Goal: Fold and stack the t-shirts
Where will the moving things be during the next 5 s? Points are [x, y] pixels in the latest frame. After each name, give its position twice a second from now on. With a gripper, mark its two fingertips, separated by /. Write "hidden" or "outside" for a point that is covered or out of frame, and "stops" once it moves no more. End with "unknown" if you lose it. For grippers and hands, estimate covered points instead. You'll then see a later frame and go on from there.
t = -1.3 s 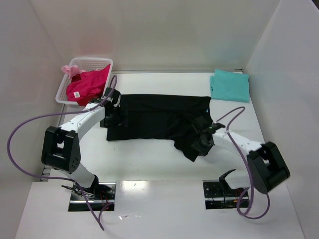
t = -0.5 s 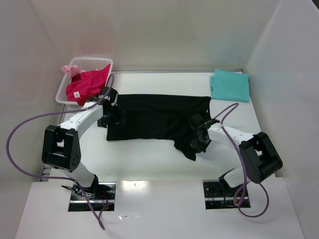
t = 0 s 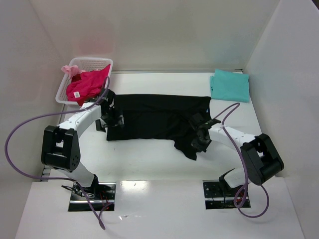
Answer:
black t-shirt: [161, 120] [162, 120] [162, 120] [162, 120] [163, 121] [163, 121] [163, 120] [163, 117] [161, 112] stops
left gripper: [99, 131]/[122, 127] [100, 133]/[120, 130] [101, 136]/[119, 132] [102, 138]/[117, 135] [104, 138]/[115, 135] [105, 138]/[113, 135] [106, 132]/[112, 130] [107, 121]/[111, 119] [108, 111]/[112, 109] [110, 105]/[114, 103] [111, 102]/[115, 100]
right gripper: [192, 145]/[201, 152] [194, 145]/[202, 153] [195, 146]/[202, 153] [196, 146]/[203, 153] [196, 146]/[203, 152] [197, 146]/[203, 152] [198, 142]/[203, 147] [200, 131]/[204, 136] [204, 115]/[208, 121] [202, 106]/[206, 111] [199, 103]/[202, 107]

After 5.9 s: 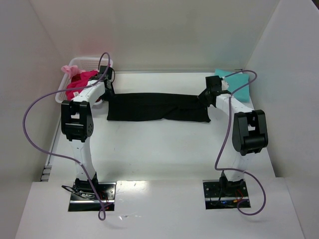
left gripper: [109, 100]/[113, 98] [110, 97]/[114, 96] [111, 96]/[115, 94] [114, 96]/[123, 94] [119, 97]/[133, 93] [124, 98]/[139, 95] [127, 99]/[142, 97] [127, 99]/[142, 97] [127, 102]/[142, 99] stops
right gripper: [198, 97]/[202, 101] [197, 94]/[201, 98] [195, 93]/[199, 98] [193, 97]/[200, 102] [193, 103]/[201, 107] [192, 108]/[202, 112] [191, 109]/[200, 113] [188, 103]/[198, 107] [187, 96]/[195, 101] [184, 92]/[194, 97] [180, 89]/[194, 94]

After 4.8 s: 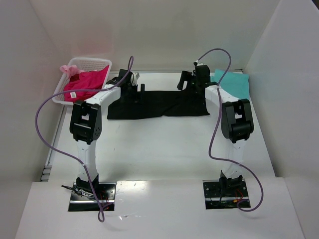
black t-shirt: [158, 104] [158, 104] [158, 104] [158, 104] [158, 104] [158, 104] [158, 104] [160, 105] [166, 115] [166, 117] [165, 119]
left gripper: [127, 102]/[142, 100] [125, 103]/[141, 101] [125, 103]/[140, 101] [123, 103]/[138, 101] [118, 101]/[129, 99] [112, 100]/[121, 105] [114, 105]/[123, 113] [119, 107]/[126, 115] [134, 122]/[140, 132] [132, 124]/[138, 133] [133, 126]/[140, 135]
right gripper: [179, 89]/[193, 93] [182, 91]/[195, 95] [174, 94]/[188, 97] [174, 92]/[188, 95] [175, 87]/[188, 90] [179, 90]/[192, 93] [181, 90]/[194, 93] [181, 90]/[195, 93] [184, 90]/[198, 94] [183, 98]/[197, 102] [182, 99]/[195, 104]

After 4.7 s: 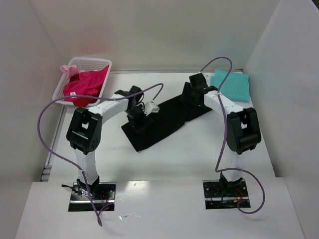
left gripper: [131, 124]/[137, 133] [134, 128]/[141, 137] [137, 132]/[146, 141] [142, 137]/[152, 147] [144, 141]/[154, 151] [147, 143]/[157, 154] [150, 145]/[160, 156] [150, 144]/[161, 154] [148, 138]/[159, 148] [146, 133]/[157, 141] [146, 134]/[157, 143]
right gripper: [183, 101]/[196, 105] [181, 98]/[194, 102] [180, 95]/[192, 100] [177, 91]/[188, 95] [167, 88]/[178, 92] [160, 85]/[172, 90] [157, 82]/[170, 87] [159, 76]/[173, 82] [173, 74]/[186, 80] [187, 71]/[199, 78] [190, 76]/[202, 82]

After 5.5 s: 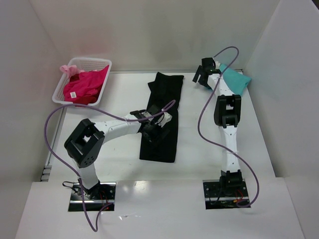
left gripper: [146, 136]/[156, 145] [145, 137]/[156, 146] [145, 139]/[156, 147] [147, 144]/[158, 152] [149, 145]/[160, 155] [150, 146]/[161, 156] [148, 144]/[159, 153] [143, 144]/[157, 150] [136, 146]/[156, 151] [130, 150]/[154, 152] [128, 155]/[151, 156]
right gripper: [194, 81]/[205, 87] [195, 75]/[206, 81] [195, 68]/[207, 74] [176, 81]/[190, 87] [170, 83]/[185, 89] [167, 81]/[182, 87] [169, 78]/[184, 83] [174, 90]/[189, 96] [178, 116]/[194, 124] [182, 140]/[198, 148] [178, 154]/[193, 161]

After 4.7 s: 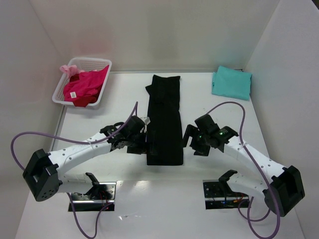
black t-shirt: [164, 121] [164, 121] [164, 121] [164, 121] [164, 121] [164, 121] [164, 121] [164, 122] [162, 122] [162, 114] [162, 110]
left gripper: [129, 152]/[153, 154] [127, 157]/[150, 158] [129, 159]/[151, 159] [132, 160]/[152, 160] [136, 161]/[152, 161] [142, 162]/[151, 162] [146, 163]/[151, 162] [145, 162]/[149, 161] [142, 158]/[146, 156] [142, 135]/[146, 133] [142, 116]/[146, 115]
right gripper: [182, 146]/[198, 155] [175, 158]/[190, 164] [176, 159]/[189, 165] [178, 160]/[188, 165] [178, 159]/[185, 163] [179, 160]/[183, 162] [179, 160]/[183, 162] [181, 159]/[184, 161] [180, 151]/[183, 153] [179, 129]/[182, 132] [176, 113]/[179, 116]

